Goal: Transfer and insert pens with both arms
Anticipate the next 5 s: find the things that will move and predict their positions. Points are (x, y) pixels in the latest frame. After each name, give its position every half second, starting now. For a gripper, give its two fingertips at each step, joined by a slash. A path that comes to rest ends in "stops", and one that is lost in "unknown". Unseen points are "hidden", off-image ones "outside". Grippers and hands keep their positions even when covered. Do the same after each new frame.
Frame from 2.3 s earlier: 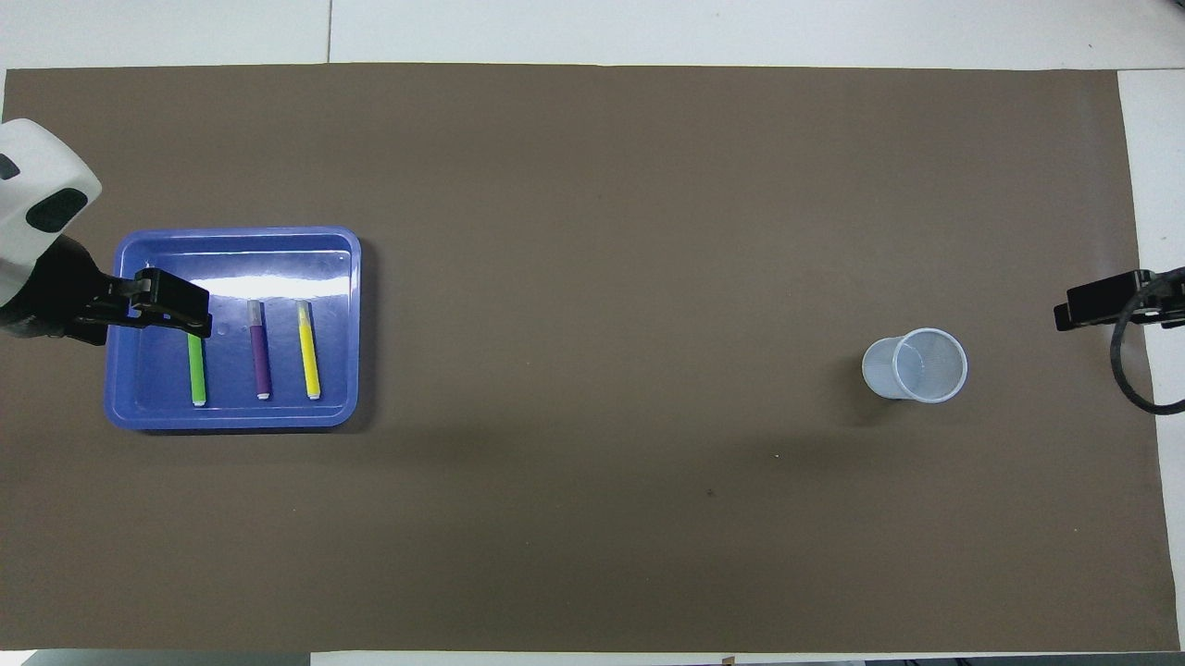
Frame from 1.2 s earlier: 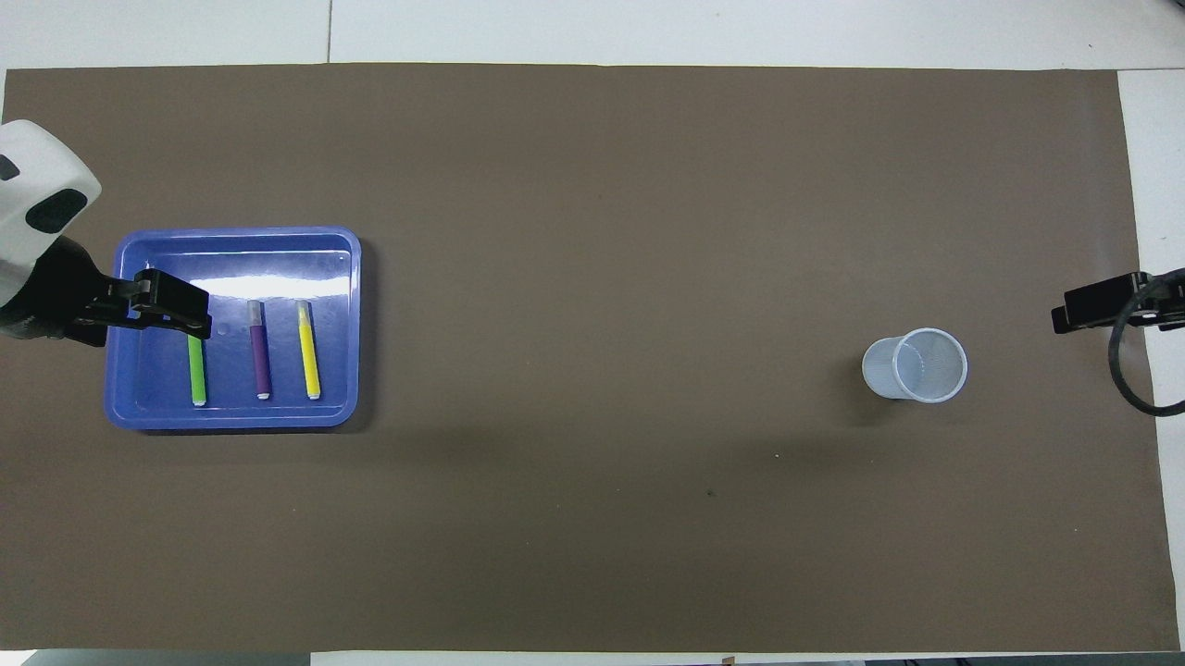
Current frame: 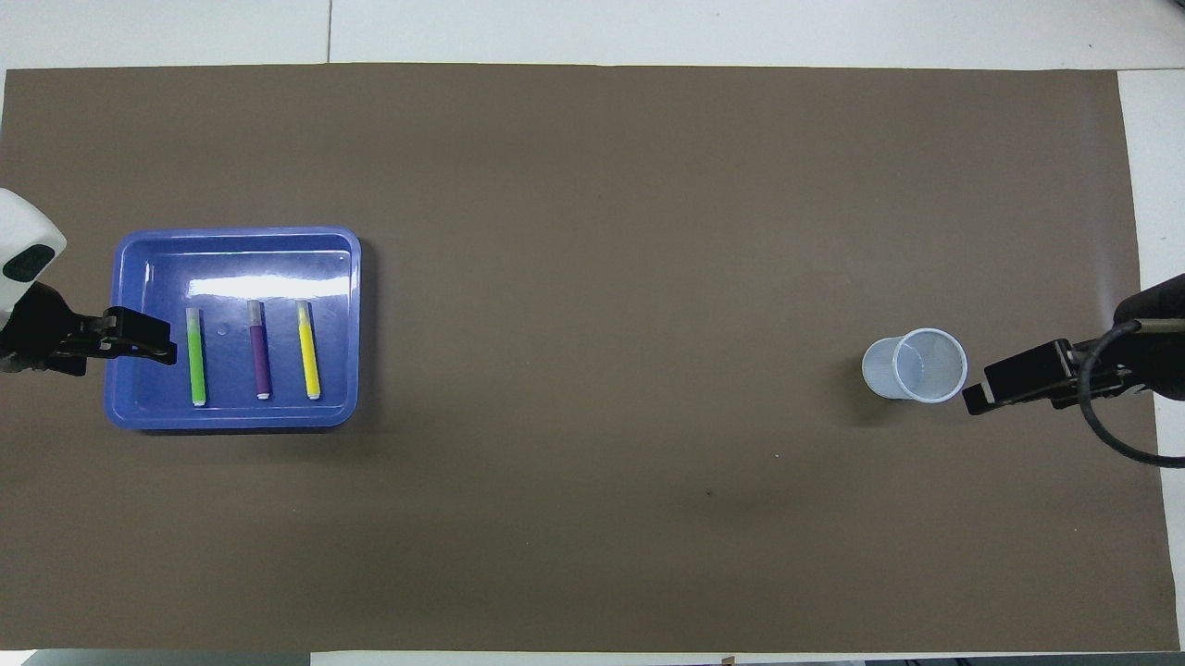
green pen: (196, 357) (196, 357) (196, 357) (196, 357) (197, 357) (198, 357) (200, 357) (220, 346) (275, 336) (430, 351) (612, 386)
robot's left gripper: (166, 352)/(79, 364) (189, 332)/(118, 341) (200, 332)/(133, 337) (220, 345)/(158, 346) (222, 345)/(171, 346) (204, 342)/(191, 342) (201, 340)/(189, 341) (199, 323)/(187, 326) (289, 311)/(278, 321) (450, 344)/(444, 359) (591, 377)/(589, 394)
robot's right gripper: (1054, 397)/(974, 402) (944, 382)/(884, 364) (853, 405)/(812, 369) (841, 410)/(798, 372) (836, 412)/(792, 375) (833, 413)/(789, 376) (833, 413)/(788, 376) (832, 411)/(789, 373) (839, 408)/(799, 366) (822, 410)/(783, 363) (769, 404)/(722, 354)

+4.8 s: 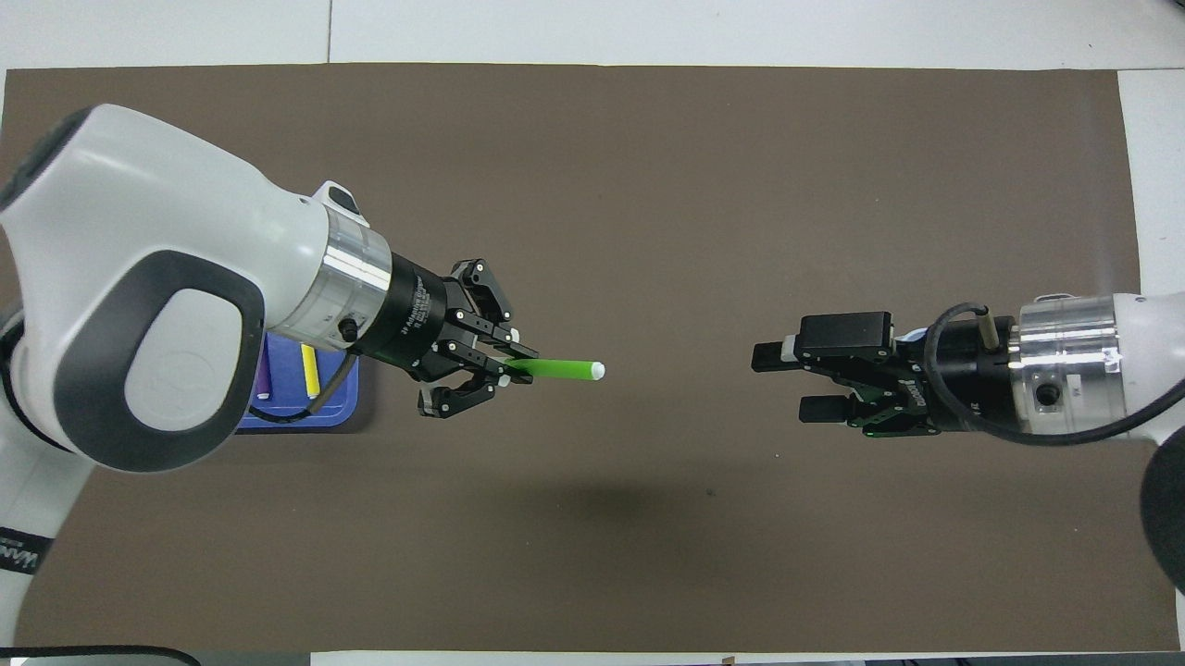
green pen: (550, 368) (637, 387) (644, 381) (655, 385) (655, 385) (652, 385) (646, 397) (792, 392) (921, 358) (950, 342) (939, 350)
robot's left gripper: (545, 362)/(542, 378) (607, 381)/(607, 398) (619, 381)/(620, 397) (624, 382)/(626, 399) (627, 381)/(628, 398) (626, 382)/(628, 399) (612, 344)/(623, 434) (564, 311)/(571, 408) (446, 306)/(430, 397) (339, 276)/(313, 362) (212, 280)/(178, 356)
robot's right gripper: (790, 408)/(745, 359) (746, 412)/(695, 363) (722, 399)/(671, 348) (707, 392)/(666, 354) (695, 385)/(670, 361) (686, 378)/(675, 369) (695, 384)/(684, 376) (842, 376)/(829, 375) (969, 333)/(953, 339) stops

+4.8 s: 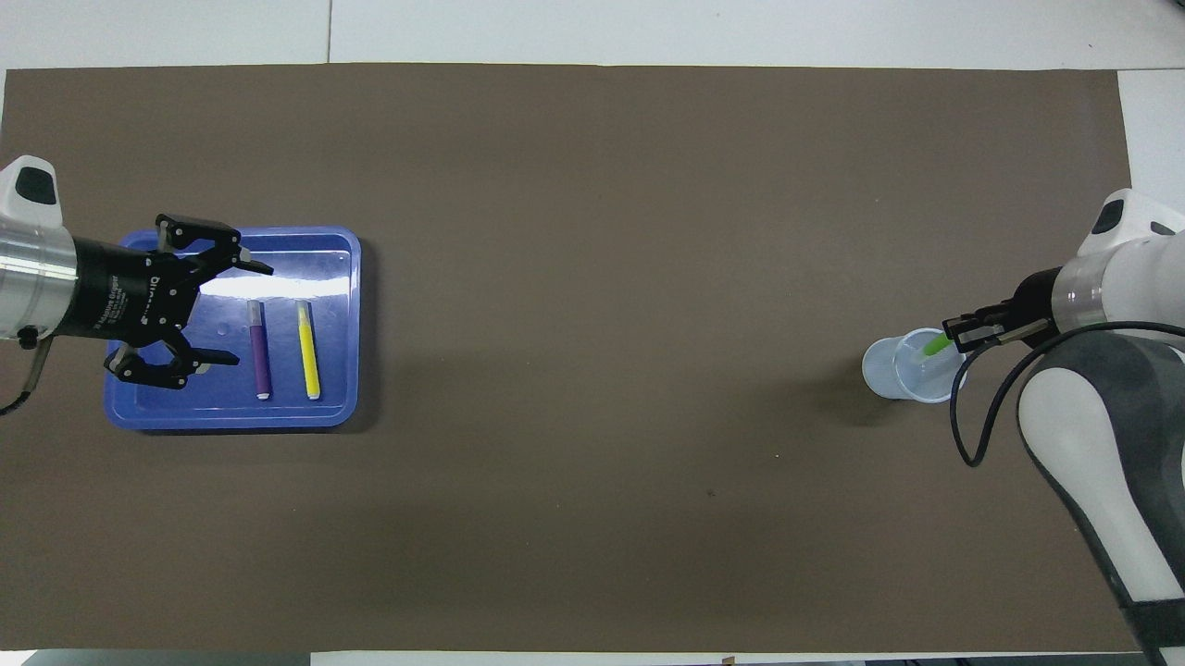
green pen: (937, 346) (935, 355) (909, 361) (913, 358) (915, 357) (915, 357) hidden hidden hidden hidden hidden
purple pen: (259, 350) (259, 350) (259, 350) (259, 350) (259, 350) (257, 350) (252, 351) (244, 347) (232, 339) (291, 337) (459, 363)
robot's left gripper: (264, 270)/(234, 352) (169, 305)/(117, 363) (197, 315)/(129, 337) (255, 332)/(187, 335) (269, 339)/(204, 341) (269, 341)/(218, 343) (252, 339)/(240, 340) (251, 339)/(239, 340) (230, 321)/(218, 322) (286, 311)/(275, 318) (450, 348)/(443, 364)
robot's right gripper: (963, 322)/(950, 327) (969, 330)/(955, 335) (1038, 302)/(969, 330) (976, 356)/(916, 356) (919, 388)/(867, 352) (851, 380)/(797, 336) (825, 386)/(767, 341) (825, 383)/(768, 338) (826, 381)/(769, 336) (827, 373)/(772, 327) (822, 366)/(770, 315)

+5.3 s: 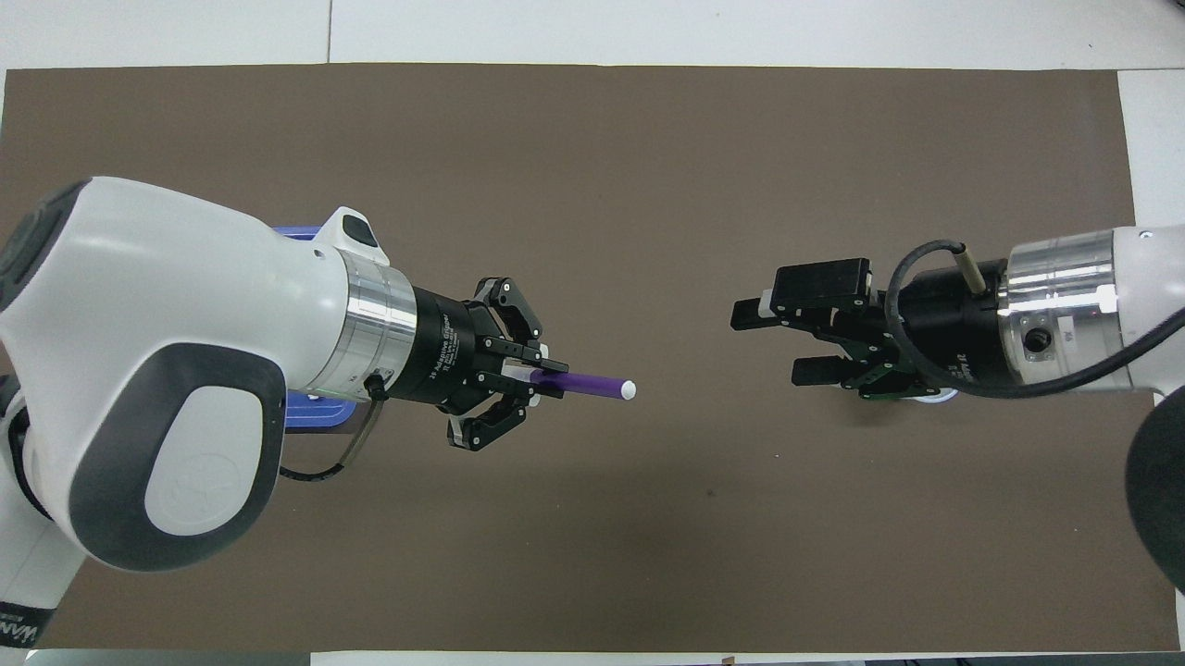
purple pen: (580, 383) (654, 395) (688, 399) (682, 393) (676, 393) (678, 394) (756, 418) (910, 366) (926, 358) (920, 360) (916, 360)
robot's left gripper: (555, 370)/(552, 388) (659, 394)/(660, 412) (656, 395)/(658, 414) (655, 386)/(657, 404) (654, 385)/(657, 403) (657, 388)/(660, 407) (647, 356)/(658, 426) (594, 316)/(609, 414) (497, 312)/(476, 402) (405, 308)/(356, 377) (306, 334)/(235, 361)
robot's right gripper: (792, 369)/(737, 318) (738, 385)/(677, 334) (732, 387)/(672, 348) (715, 397)/(676, 375) (713, 402)/(684, 388) (702, 399)/(688, 393) (760, 413)/(745, 410) (946, 365)/(931, 373) (947, 330)/(934, 340) (957, 343)/(945, 353) (974, 339)/(934, 371)

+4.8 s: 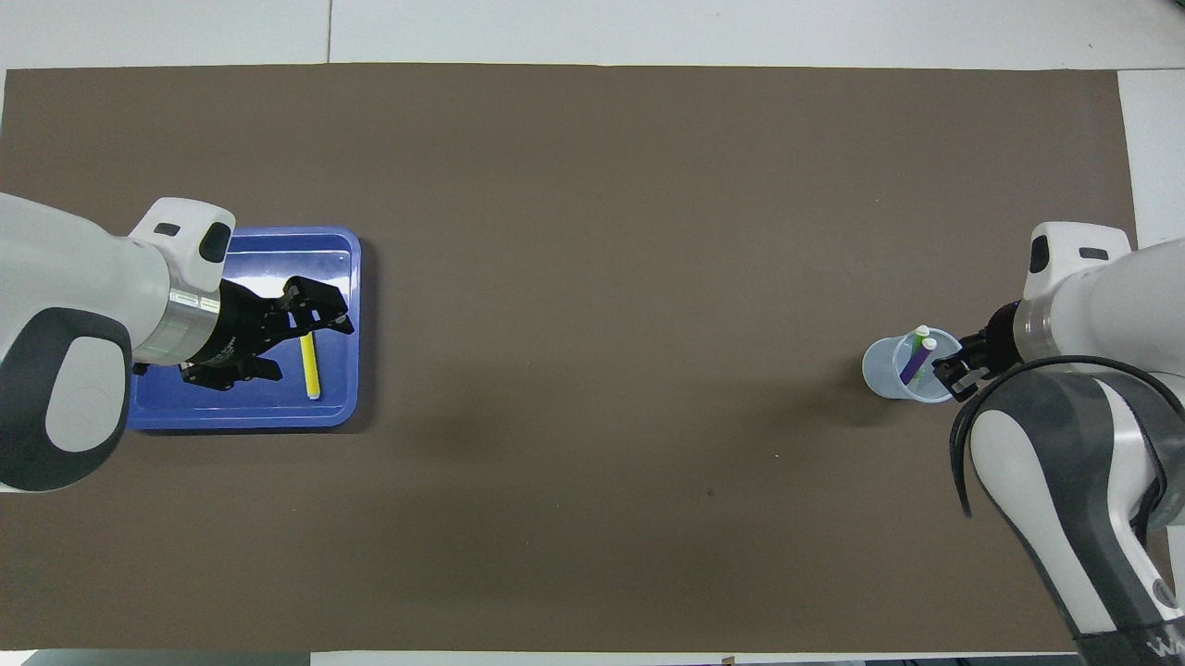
yellow pen: (307, 350) (307, 350) (307, 350) (307, 350) (307, 350) (305, 349) (295, 346) (295, 339) (388, 351) (481, 364) (563, 387)
robot's left gripper: (347, 323)/(282, 368) (282, 334)/(209, 348) (312, 336)/(246, 346) (325, 332)/(261, 341) (321, 334)/(278, 340) (306, 333)/(295, 335) (297, 328)/(285, 330) (296, 317)/(284, 322) (366, 317)/(357, 330) (495, 356)/(490, 373) (555, 384)/(554, 402)
robot's right gripper: (962, 347)/(942, 363) (1008, 329)/(945, 379) (979, 373)/(907, 402) (910, 403)/(844, 386) (808, 393)/(749, 336) (742, 388)/(682, 322) (723, 388)/(663, 320) (714, 388)/(654, 321) (701, 400)/(639, 335) (659, 400)/(600, 333) (637, 419)/(576, 355)

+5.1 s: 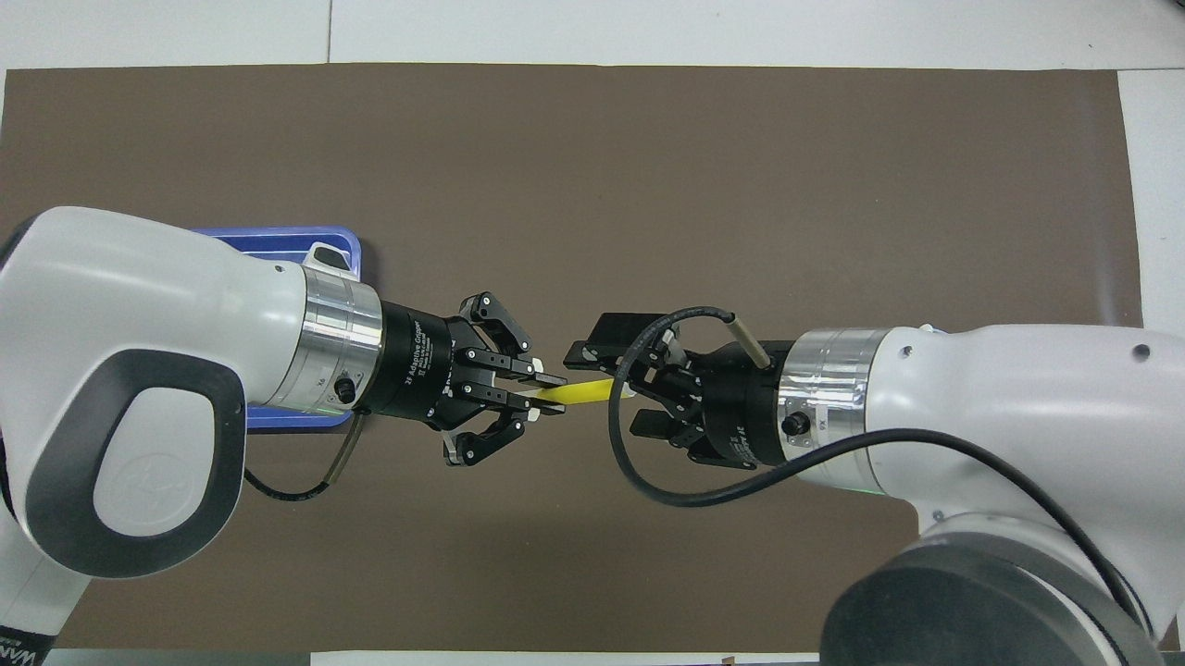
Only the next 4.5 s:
yellow pen: (574, 392) (579, 397) (580, 399) (645, 408) (777, 411) (942, 350) (940, 354) (931, 357) (923, 361) (920, 363)
robot's left gripper: (554, 386)/(553, 404) (559, 391)/(558, 409) (559, 391)/(558, 409) (554, 354)/(552, 435) (546, 331)/(546, 432) (537, 314)/(541, 415) (495, 302)/(483, 398) (365, 326)/(308, 398) (230, 331)/(126, 354) (143, 351)/(32, 349)
robot's right gripper: (636, 418)/(576, 356) (616, 402)/(583, 370) (611, 395)/(598, 384) (641, 418)/(628, 408) (860, 380)/(843, 383) (974, 328)/(958, 337) (973, 329)/(960, 338) (965, 338)/(941, 354) (1045, 304)/(970, 349) (1149, 314)/(1045, 356)

